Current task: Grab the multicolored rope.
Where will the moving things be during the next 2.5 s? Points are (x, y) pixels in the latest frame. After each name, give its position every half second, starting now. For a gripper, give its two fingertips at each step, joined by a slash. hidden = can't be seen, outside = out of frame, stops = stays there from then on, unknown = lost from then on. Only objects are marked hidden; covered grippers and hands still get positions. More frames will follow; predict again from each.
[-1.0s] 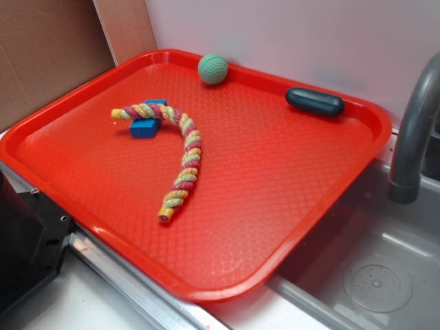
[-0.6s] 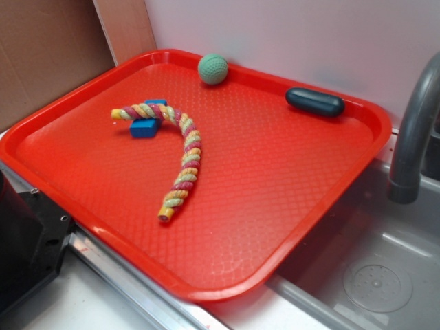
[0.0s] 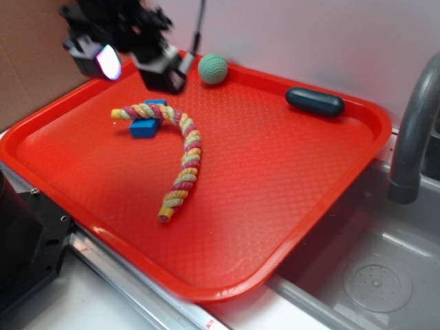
multicolored rope: (184, 143) (184, 143) (183, 142) (163, 141) (146, 149) (109, 89)
robot gripper: (107, 76)/(154, 88) (150, 130)/(190, 139) (169, 142)/(199, 147) (165, 146)/(180, 147) (149, 151)/(164, 155) (112, 69)/(126, 74)

